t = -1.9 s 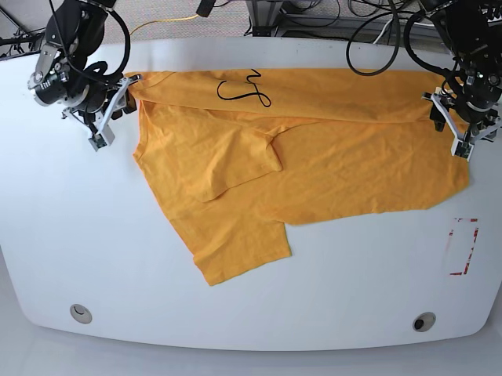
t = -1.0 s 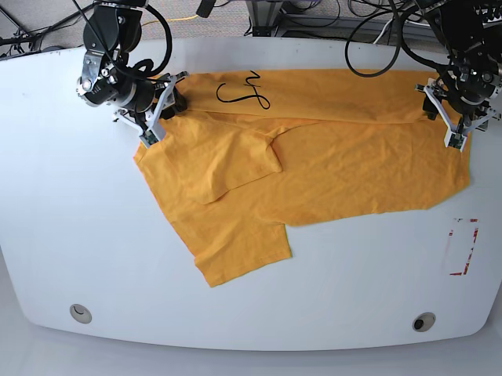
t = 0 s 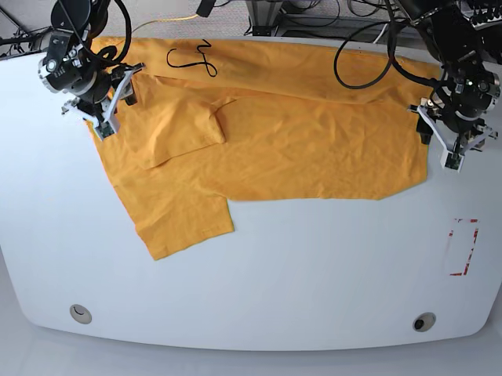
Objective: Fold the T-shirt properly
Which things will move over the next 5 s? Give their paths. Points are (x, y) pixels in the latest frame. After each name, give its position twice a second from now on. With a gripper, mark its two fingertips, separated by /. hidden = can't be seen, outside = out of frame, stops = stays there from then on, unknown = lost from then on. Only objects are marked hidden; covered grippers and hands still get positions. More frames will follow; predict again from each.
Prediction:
orange T-shirt: (245, 129) (245, 129) (245, 129) (245, 129) (246, 129) (246, 129) (245, 131) (245, 132) (245, 118) (246, 102) (244, 98)
robot's left gripper: (454, 151)/(428, 144) (437, 183)/(411, 175) (432, 178)/(406, 171) (431, 179)/(405, 173) (448, 185)/(416, 187) (434, 190)/(404, 195) (405, 200)/(404, 200) (408, 208)/(407, 208) (414, 187)/(413, 187) (419, 161)/(418, 160) (429, 149)/(406, 135)
robot's right gripper: (133, 104)/(118, 111) (134, 163)/(110, 170) (120, 191)/(99, 191) (145, 196)/(130, 196) (142, 194)/(139, 194) (142, 192)/(139, 193) (135, 196)/(135, 196) (103, 204)/(102, 204) (94, 162)/(93, 162) (116, 107)/(115, 107) (109, 102)/(81, 111)

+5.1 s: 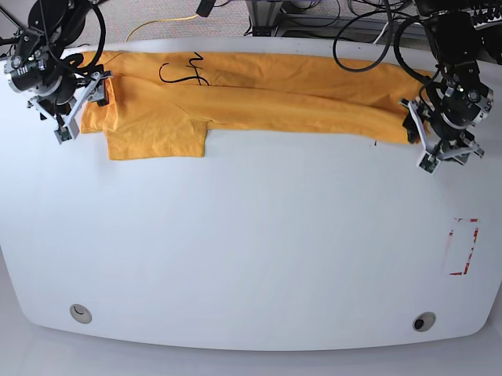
orange T-shirt: (243, 98) (243, 98) (243, 105) (242, 123) (242, 126) (242, 126) (242, 126) (242, 125) (243, 122) stops
robot's left gripper: (436, 163)/(413, 148) (424, 154)/(399, 141) (447, 124)/(424, 112) (438, 147)/(416, 137) (446, 146)/(424, 136) (447, 149)/(425, 139) (447, 149)/(424, 139) (446, 145)/(423, 135) (436, 146)/(414, 135) (438, 150)/(416, 139) (446, 156)/(422, 150)
robot's right gripper: (105, 105)/(77, 113) (138, 110)/(122, 115) (133, 109)/(124, 110) (128, 134)/(119, 136) (124, 179)/(97, 183) (129, 184)/(105, 185) (132, 181)/(130, 181) (100, 175)/(99, 175) (101, 133)/(100, 133) (90, 100)/(68, 103) (115, 122)/(93, 127)

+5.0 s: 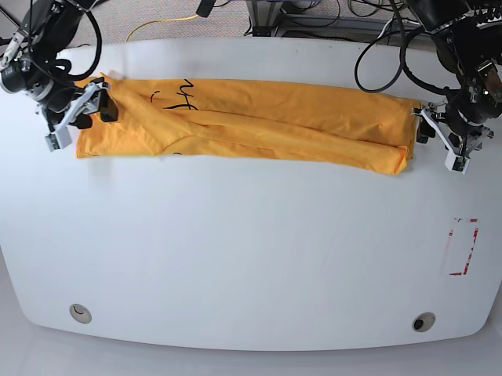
orange T-shirt: (245, 122) (245, 125) (243, 125) (242, 126) (241, 127) (234, 127) (219, 127) (199, 127) stops
robot's left gripper: (446, 156)/(422, 150) (444, 153)/(412, 149) (426, 144)/(399, 145) (407, 155)/(380, 156) (385, 156)/(381, 156) (388, 159)/(384, 158) (310, 151)/(307, 148) (258, 153)/(256, 150) (239, 156)/(236, 153) (238, 172)/(222, 155) (229, 195)/(205, 171)
robot's right gripper: (115, 122)/(93, 127) (156, 112)/(140, 116) (153, 115)/(139, 118) (153, 115)/(139, 118) (153, 115)/(139, 118) (154, 115)/(139, 118) (154, 116)/(140, 119) (153, 117)/(139, 120) (153, 117)/(139, 120) (154, 117)/(139, 120) (157, 120)/(143, 123)

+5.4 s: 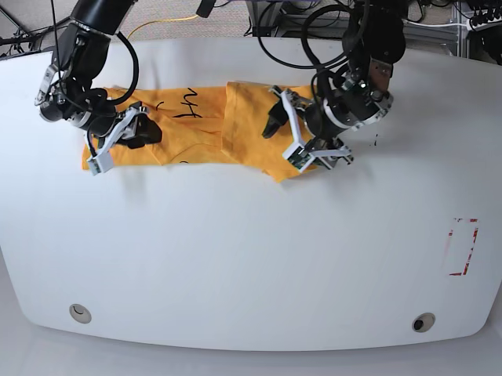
orange T-shirt: (201, 128) (201, 128) (204, 128) (207, 128) (205, 142) (209, 152) (222, 152) (234, 151) (245, 152) stops
robot's left gripper: (291, 166)/(267, 145) (306, 145)/(289, 128) (307, 152)/(290, 135) (302, 156)/(286, 139) (286, 160)/(269, 146) (274, 164)/(256, 152) (269, 162)/(251, 150) (266, 162)/(248, 151) (342, 195)/(324, 189) (423, 186)/(407, 184) (404, 180)/(388, 176)
robot's right gripper: (154, 144)/(140, 147) (89, 157)/(69, 150) (88, 144)/(73, 134) (131, 134)/(115, 129) (123, 158)/(119, 158) (179, 162)/(176, 163) (238, 152)/(235, 154) (261, 156)/(240, 167) (281, 152)/(258, 168) (330, 144)/(306, 169) (263, 149)/(239, 170)

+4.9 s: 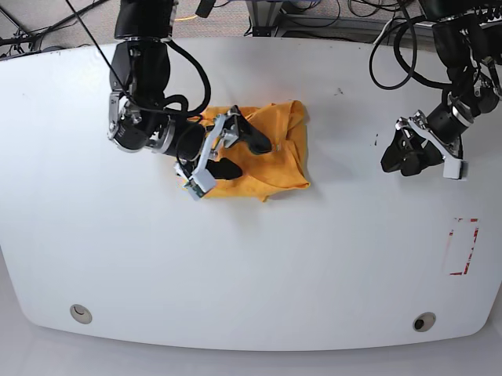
orange T-shirt: (246, 152) (249, 154) (250, 159) (249, 163) (248, 162) (250, 161) (264, 161) (282, 163) (282, 163) (281, 163) (278, 166)
robot's left gripper: (409, 181)/(392, 178) (367, 165)/(350, 158) (332, 170)/(315, 156) (282, 174)/(265, 156) (271, 169)/(254, 151) (298, 178)/(282, 163) (311, 221)/(295, 207) (334, 232)/(314, 216) (325, 153)/(306, 137) (324, 141)/(306, 126) (321, 136)/(304, 123)
robot's right gripper: (268, 153)/(243, 174) (268, 127)/(245, 146) (284, 139)/(261, 158) (207, 200)/(183, 212) (210, 211)/(197, 217) (199, 181)/(186, 188) (222, 144)/(208, 152) (232, 160)/(217, 171) (250, 198)/(236, 209) (281, 180)/(269, 189) (242, 212)/(230, 218)

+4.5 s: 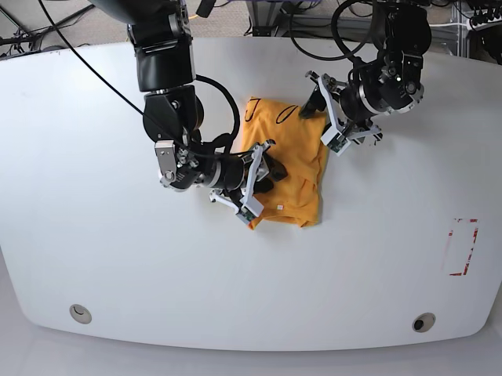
orange T-shirt: (281, 163) (278, 166) (275, 168) (275, 168) (276, 171) (346, 172) (454, 141) (483, 137) (488, 139) stops
robot's left gripper: (324, 141)/(306, 126) (321, 136)/(304, 123) (321, 160)/(302, 145) (306, 208)/(276, 195) (281, 194)/(252, 181) (352, 191)/(326, 180) (470, 162)/(445, 151) (499, 170)/(476, 158) (459, 210)/(429, 199) (404, 151)/(377, 145) (372, 34)/(346, 26)
robot's right gripper: (281, 180)/(269, 189) (242, 212)/(230, 218) (229, 235)/(216, 244) (168, 229)/(153, 235) (156, 211)/(140, 216) (148, 211)/(132, 217) (156, 206)/(139, 213) (162, 187)/(145, 194) (142, 187)/(125, 193) (132, 148)/(116, 150) (132, 52)/(117, 54)

